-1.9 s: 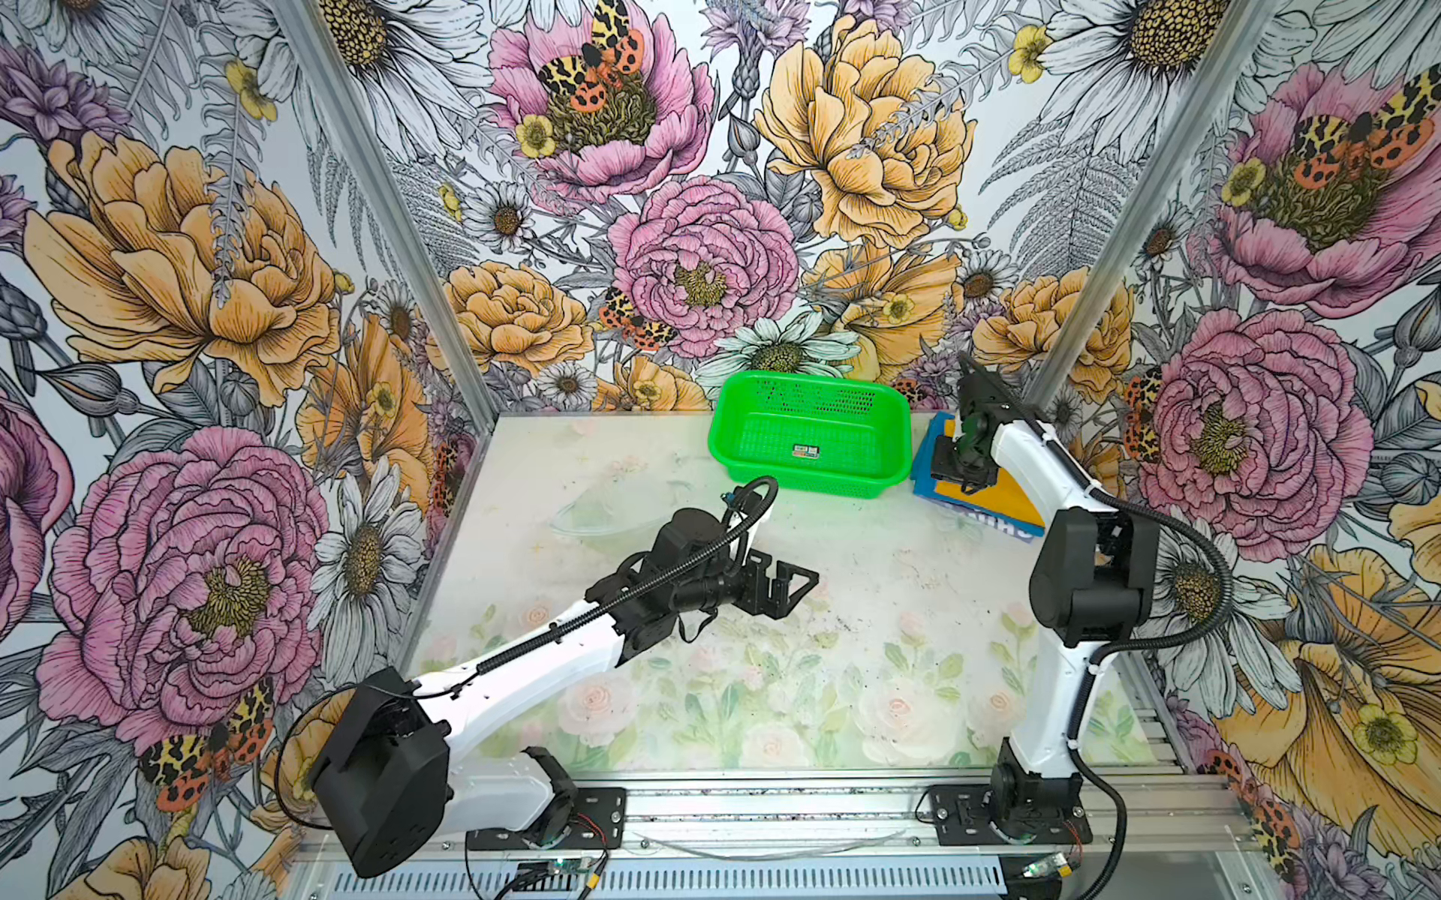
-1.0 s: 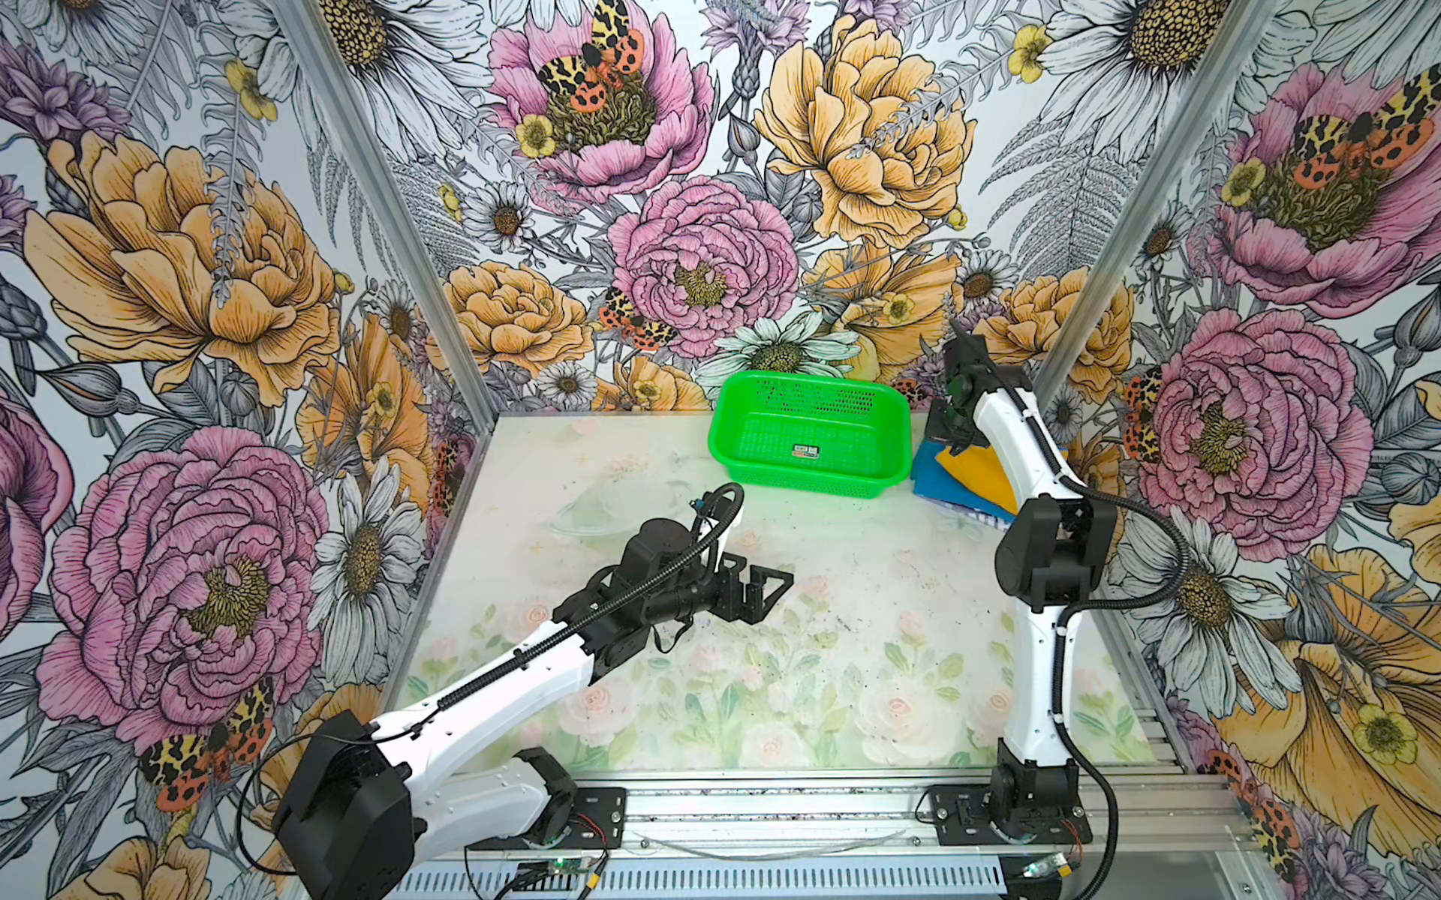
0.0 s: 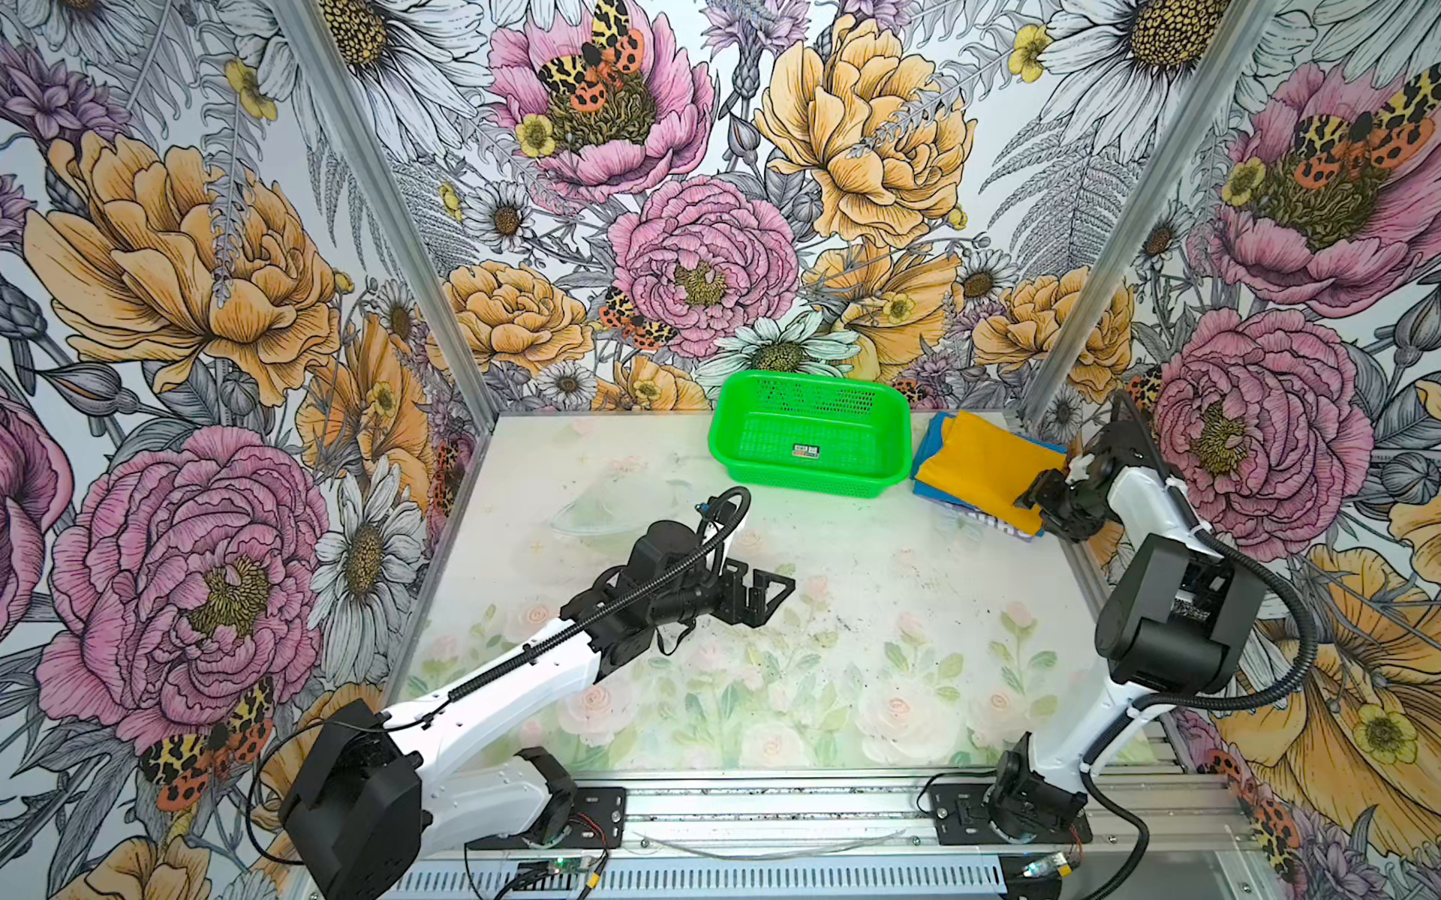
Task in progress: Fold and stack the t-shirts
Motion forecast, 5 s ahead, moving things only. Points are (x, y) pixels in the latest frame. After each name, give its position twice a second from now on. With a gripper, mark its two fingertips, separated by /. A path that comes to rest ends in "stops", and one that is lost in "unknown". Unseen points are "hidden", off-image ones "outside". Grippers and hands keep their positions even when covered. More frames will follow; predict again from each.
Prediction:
right gripper: (1015, 502)/(1038, 529) (1039, 472)/(1056, 497) (1037, 468)/(1055, 490) (1043, 455)/(1056, 478) (1018, 442)/(1036, 465) (978, 435)/(1006, 455) (925, 452)/(948, 463) (921, 461)/(943, 475) (923, 463)/(943, 475) (913, 456)/(934, 468) (904, 460)/(925, 470)

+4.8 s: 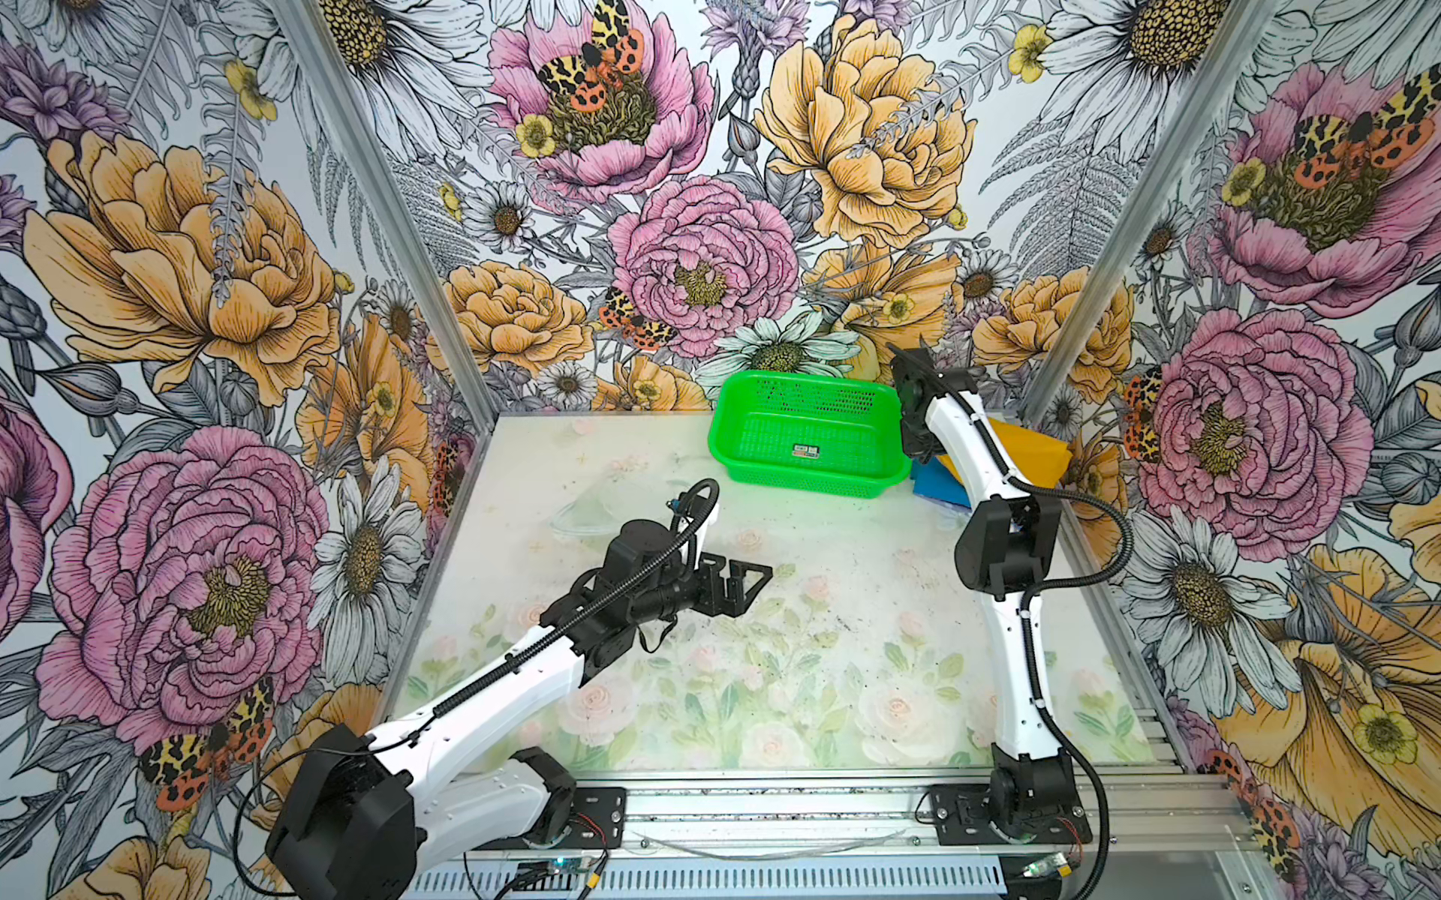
left gripper: (772, 569)/(757, 589) (771, 568)/(755, 588) (768, 569)/(753, 589) (766, 571)/(751, 591) (781, 573)/(765, 592) (809, 576)/(793, 594) (826, 578)/(810, 596) (832, 579)/(815, 597) (827, 576)/(810, 595) (753, 554)/(750, 571) (595, 523)/(629, 530)
right gripper: (907, 452)/(928, 463) (899, 472)/(921, 480) (899, 466)/(920, 476) (916, 454)/(939, 467) (917, 461)/(941, 476) (930, 465)/(955, 484) (978, 465)/(1005, 488) (1013, 480)/(1040, 506) (1011, 492)/(1038, 518) (987, 477)/(1015, 495) (941, 509)/(965, 516)

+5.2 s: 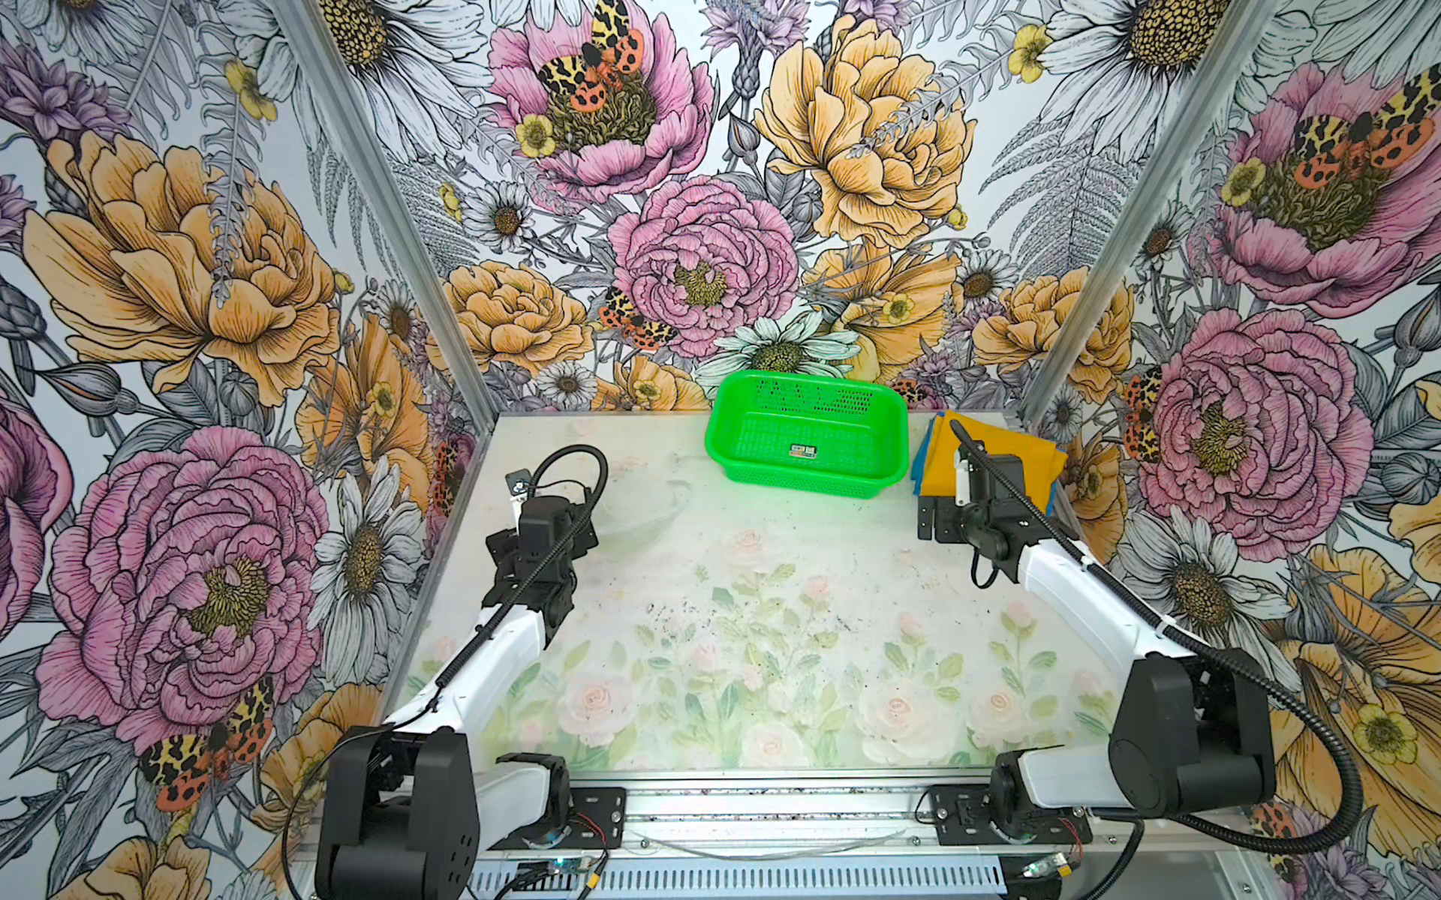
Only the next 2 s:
left gripper: (531, 511)/(581, 513) (529, 532)/(587, 527) (527, 542)/(590, 532) (527, 534)/(590, 524) (527, 529)/(590, 517)
right gripper: (923, 522)/(946, 524) (920, 533)/(948, 535) (924, 538)/(958, 540) (936, 534)/(979, 534) (946, 531)/(995, 529)

